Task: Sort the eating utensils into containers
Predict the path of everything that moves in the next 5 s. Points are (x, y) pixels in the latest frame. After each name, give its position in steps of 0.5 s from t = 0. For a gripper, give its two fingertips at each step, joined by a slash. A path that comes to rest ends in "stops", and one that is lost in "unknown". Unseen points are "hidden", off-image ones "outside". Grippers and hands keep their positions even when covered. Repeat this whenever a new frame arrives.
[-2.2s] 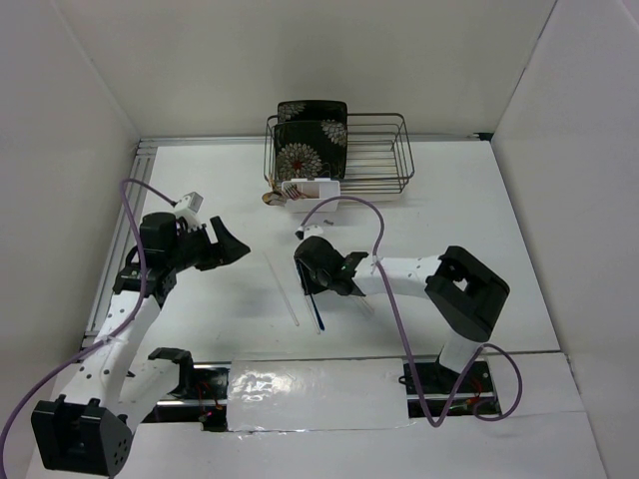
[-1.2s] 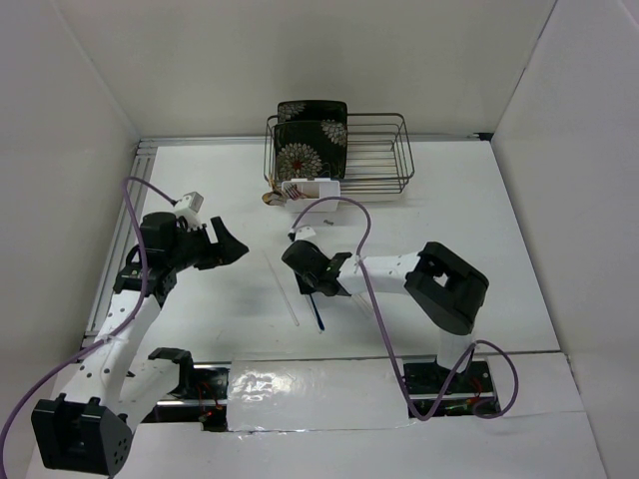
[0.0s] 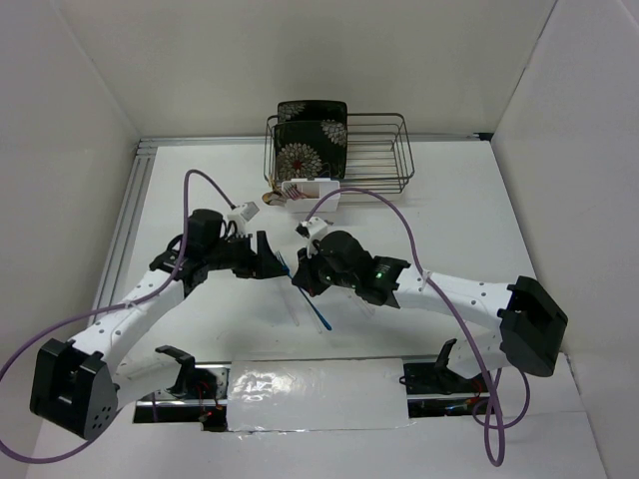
blue metallic fork: (303, 289) (301, 288) (301, 228) (301, 159) (297, 152) (298, 164) (300, 174) (298, 191) stops
robot's left gripper: (271, 269)/(287, 270) (286, 265)/(286, 265) (285, 219)/(285, 219) (287, 117)/(287, 117) (285, 136)/(285, 136) (288, 142)/(288, 142) (291, 152)/(292, 152) (279, 138)/(304, 155) (217, 122)/(250, 134) (210, 215)/(240, 216) (203, 256)/(231, 243)
robot's right gripper: (293, 280)/(293, 280) (292, 279)/(292, 279) (304, 255)/(334, 241) (392, 215)/(421, 221) (391, 216)/(419, 221) (388, 214)/(416, 218) (379, 221)/(407, 222) (356, 234)/(383, 231) (337, 268)/(360, 261) (337, 281)/(353, 275) (282, 280)/(295, 273)

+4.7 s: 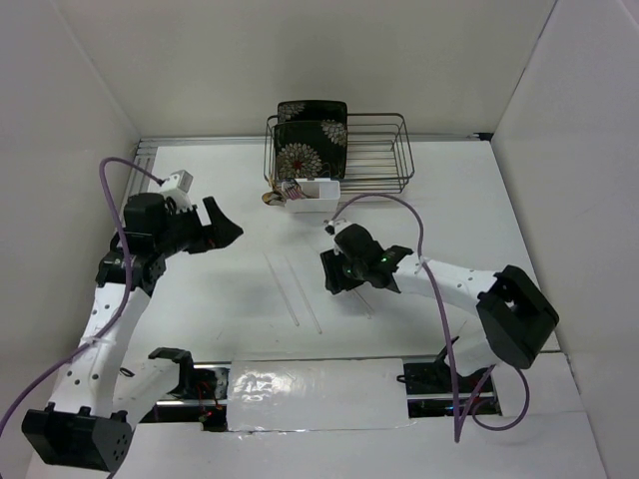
white chopstick: (281, 288) (281, 288) (281, 288) (282, 285) (277, 277) (267, 268) (257, 238) (272, 173) (308, 152) (323, 158) (320, 166)
robot's left gripper: (213, 233)/(241, 229) (198, 255)/(227, 241) (189, 255)/(219, 241) (198, 268)/(225, 252) (235, 278)/(255, 260) (253, 260)/(261, 253) (262, 235)/(262, 234) (277, 133)/(277, 134) (328, 146)/(329, 146) (340, 146)/(341, 147) (341, 152)/(342, 154)
robot's right gripper: (326, 286)/(342, 279) (276, 293)/(288, 286) (280, 300)/(287, 295) (284, 298)/(284, 298) (272, 286)/(272, 286) (261, 281)/(261, 281) (263, 257)/(276, 253) (378, 167)/(408, 173) (380, 192)/(409, 198) stops

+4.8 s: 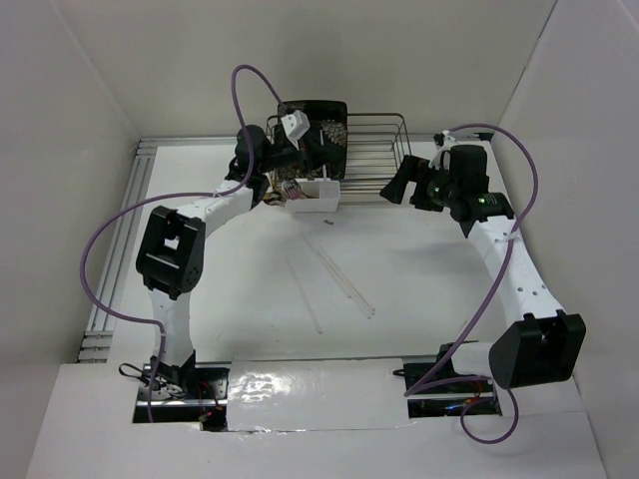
white chopstick: (323, 163) (312, 172) (305, 189) stops
white chopstick: (304, 295) (304, 295) (304, 295) (304, 295) (304, 295) (300, 293) (281, 282) (268, 254) (262, 212) (269, 173) (306, 143)
robot's left gripper: (341, 151)/(341, 152) (335, 141)/(344, 156) (263, 55)/(297, 67) (192, 172)/(226, 167) (191, 226)/(223, 218) (205, 242)/(235, 234) (242, 279)/(263, 265) (269, 258)/(281, 250) (270, 229)/(271, 229) (284, 123)/(285, 124) (328, 130)/(328, 131)
robot's right gripper: (382, 192)/(411, 198) (373, 203)/(401, 206) (327, 245)/(355, 236) (302, 296)/(318, 287) (304, 314)/(314, 307) (307, 309)/(307, 309) (297, 298)/(297, 298) (278, 287)/(278, 287) (270, 264)/(275, 262) (377, 148)/(409, 153) (387, 188)/(416, 197)

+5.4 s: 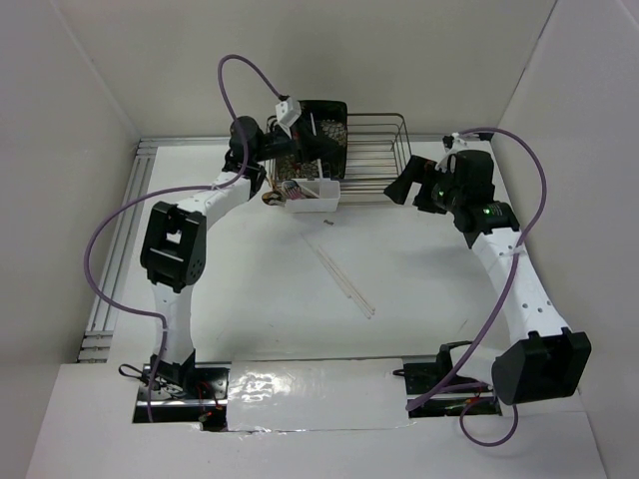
white chopstick: (316, 150) (323, 159) (312, 175) (306, 187) stops
white chopstick: (347, 278) (347, 278) (347, 278) (347, 278) (347, 278) (347, 278) (347, 279) (345, 273) (316, 245) (305, 252) (302, 225)
robot's left gripper: (339, 145)/(339, 146) (344, 151)/(345, 155) (337, 139)/(344, 157) (267, 62)/(293, 79) (205, 155)/(239, 161) (209, 194)/(241, 197) (212, 197)/(244, 201) (243, 247)/(265, 244) (281, 264)/(302, 259) (305, 244)/(316, 241) (318, 214)/(319, 214)
robot's right gripper: (387, 190)/(415, 197) (381, 194)/(409, 199) (367, 204)/(396, 204) (348, 252)/(375, 247) (353, 291)/(366, 288) (361, 293)/(370, 291) (360, 293)/(365, 292) (355, 290)/(355, 290) (334, 274)/(334, 274) (316, 271)/(316, 271) (308, 255)/(332, 244)

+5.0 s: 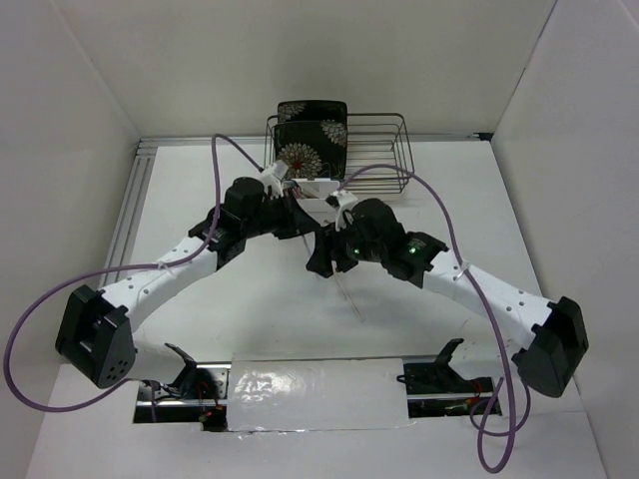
white chopstick: (303, 233) (301, 135) (308, 148) (311, 166) (310, 181) (309, 189) stops
white chopstick: (343, 282) (343, 282) (343, 282) (343, 282) (343, 282) (343, 282) (343, 282) (343, 282) (342, 279) (319, 250) (312, 245)
robot's left gripper: (318, 224)/(318, 224) (320, 118)/(321, 119) (335, 143)/(336, 144) (336, 157)/(336, 158) (329, 151)/(338, 166) (284, 79)/(310, 101) (221, 118)/(255, 136) (223, 169)/(254, 179) (225, 184)/(256, 192) (270, 253)/(293, 250) (304, 239)/(323, 236)
robot's right gripper: (307, 265)/(326, 255) (358, 210)/(388, 208) (361, 220)/(392, 218) (363, 221)/(394, 219) (359, 233)/(389, 230) (352, 267)/(378, 262) (352, 292)/(363, 289) (352, 300)/(360, 297) (352, 293)/(352, 293) (332, 269)/(332, 269) (321, 262)/(321, 262)

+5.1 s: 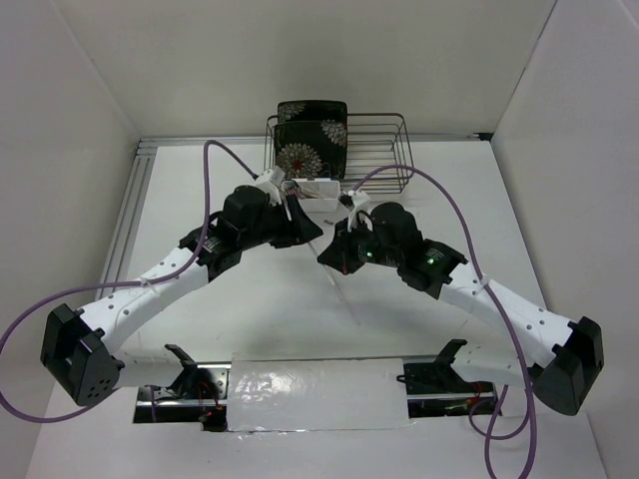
white chopstick: (312, 246) (316, 217) (325, 162) (325, 157) (321, 166) (317, 178) (311, 189) stops
white chopstick: (339, 287) (339, 287) (339, 287) (339, 287) (339, 287) (339, 287) (339, 287) (339, 287) (339, 287) (339, 287) (316, 263)
robot's left gripper: (307, 232)/(322, 230) (329, 217)/(330, 217) (335, 132)/(336, 133) (327, 135)/(328, 136) (336, 157)/(336, 158) (328, 152)/(337, 167) (299, 82)/(325, 102) (219, 128)/(251, 133) (205, 198)/(236, 196) (222, 228)/(245, 222) (277, 264)/(295, 260)
robot's right gripper: (319, 257)/(319, 257) (319, 245)/(331, 240) (351, 230)/(382, 227) (358, 236)/(389, 235) (355, 240)/(387, 238) (355, 253)/(385, 251) (354, 275)/(377, 271) (348, 300)/(360, 296) (349, 313)/(358, 309) (348, 305)/(348, 305) (323, 277)/(323, 277)

